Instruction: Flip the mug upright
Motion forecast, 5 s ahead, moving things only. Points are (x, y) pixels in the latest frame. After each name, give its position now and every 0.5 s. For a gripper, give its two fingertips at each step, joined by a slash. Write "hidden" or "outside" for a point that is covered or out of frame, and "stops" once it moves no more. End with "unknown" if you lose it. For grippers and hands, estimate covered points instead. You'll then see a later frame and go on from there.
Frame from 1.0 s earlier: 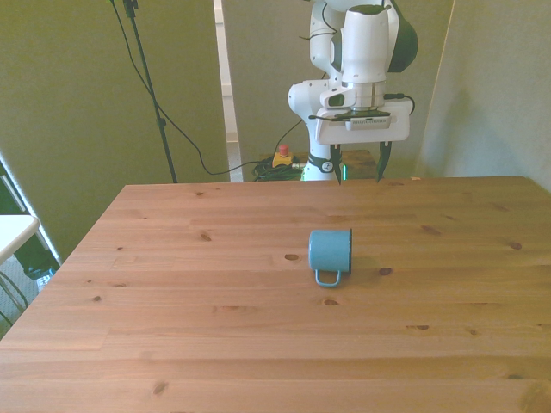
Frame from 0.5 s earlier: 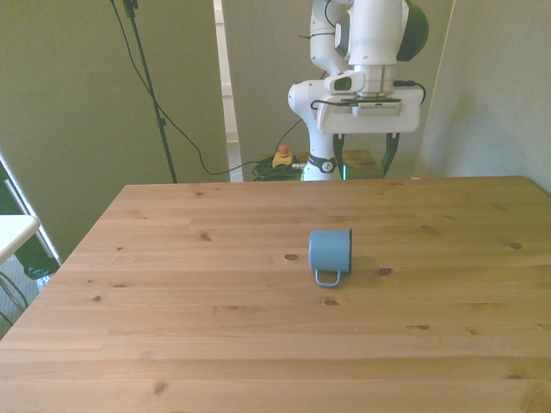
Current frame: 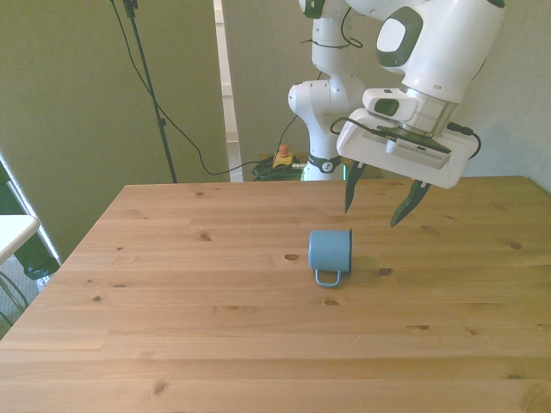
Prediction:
blue enamel mug: (331, 254) (331, 254) (331, 254) (331, 254) (331, 254) (331, 254) (331, 254) (344, 255) (354, 256) (359, 246) (350, 220)
gripper: (346, 207)/(389, 219) (342, 209)/(380, 228) (341, 215)/(372, 239) (326, 223)/(353, 250) (317, 225)/(343, 254) (314, 225)/(339, 254) (317, 230)/(333, 250) (322, 238)/(325, 242) (324, 244)/(324, 244) (341, 252)/(341, 252) (321, 217)/(321, 217)

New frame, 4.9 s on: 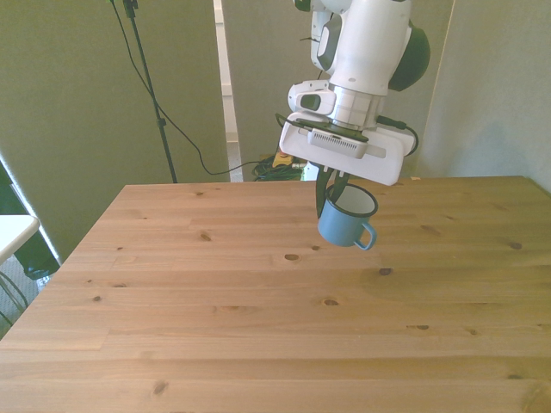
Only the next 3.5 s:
blue enamel mug: (347, 217) (360, 234) (373, 249) (377, 261) (378, 263) (378, 261) stops
gripper: (321, 216)/(321, 216) (335, 237)/(335, 237) (347, 250)/(347, 250) (354, 262)/(354, 262) (355, 263)/(355, 263) (349, 255)/(351, 256) (333, 226)/(354, 229) (325, 176)/(359, 178)

